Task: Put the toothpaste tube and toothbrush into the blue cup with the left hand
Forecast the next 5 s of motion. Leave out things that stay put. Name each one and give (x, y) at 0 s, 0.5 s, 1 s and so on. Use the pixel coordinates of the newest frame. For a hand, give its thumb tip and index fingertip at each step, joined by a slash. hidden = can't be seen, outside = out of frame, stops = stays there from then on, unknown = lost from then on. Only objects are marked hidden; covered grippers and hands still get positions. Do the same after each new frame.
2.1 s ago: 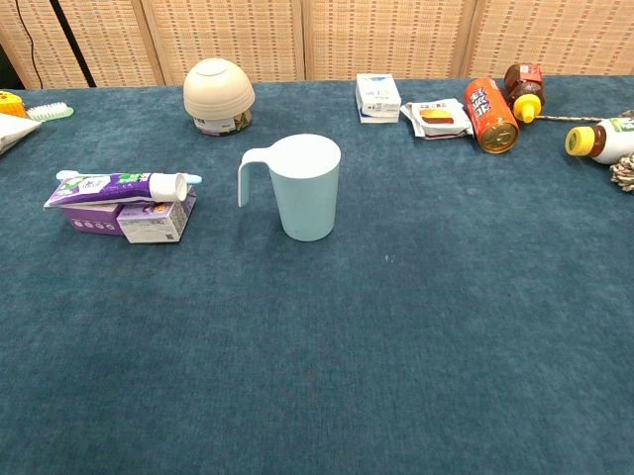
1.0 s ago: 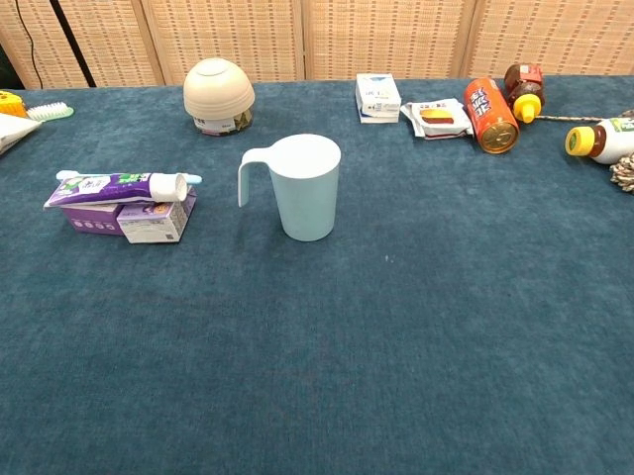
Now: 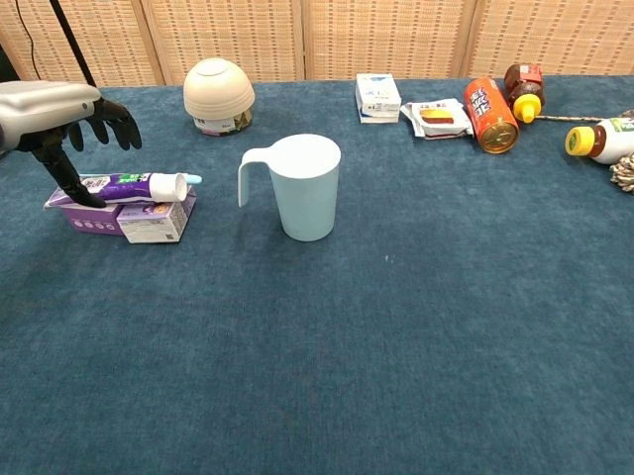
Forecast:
purple toothpaste tube: (119, 189) (120, 188) (116, 178) (107, 163) (101, 129) (131, 69) (234, 49) (306, 70) (319, 110) (319, 153) (310, 160)
left robot hand: (104, 205)/(139, 146) (122, 205)/(144, 166) (123, 193)/(136, 161) (112, 176)/(123, 142) (106, 142)/(112, 99) (135, 73)/(136, 33) (240, 41)/(233, 10) (315, 73)/(300, 35) (327, 113)/(316, 71) (327, 133)/(325, 72) (267, 118)/(271, 55)

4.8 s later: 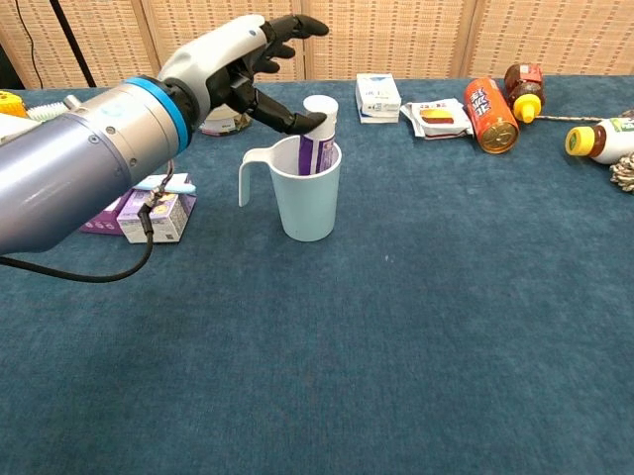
purple toothpaste tube: (315, 160) (302, 160) (293, 161) stops
light blue toothbrush: (125, 183) (125, 183) (125, 183) (125, 183) (125, 183) (126, 183) (129, 181) (129, 173) (136, 155) (147, 130) (147, 79)
left robot hand: (325, 117)/(327, 31) (180, 120)/(187, 92) (147, 165)/(154, 151) (154, 183)/(168, 162) (159, 191)/(172, 171) (162, 195)/(172, 179) (165, 194)/(173, 180) (157, 181)/(166, 167) (145, 153)/(152, 142) (136, 118)/(140, 109) outside

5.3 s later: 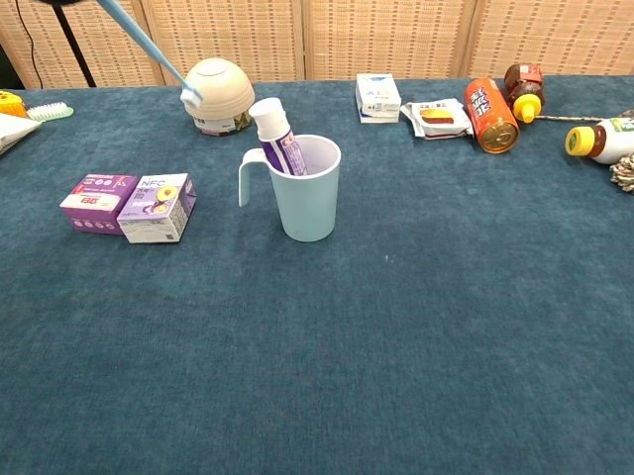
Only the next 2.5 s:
light blue toothbrush: (144, 41) (210, 20) (241, 51) (255, 87) (277, 124) (286, 170)
left robot hand: outside outside (222, 37)/(227, 26) (235, 56)/(240, 45) (255, 81)/(261, 69) (245, 36)/(260, 4)

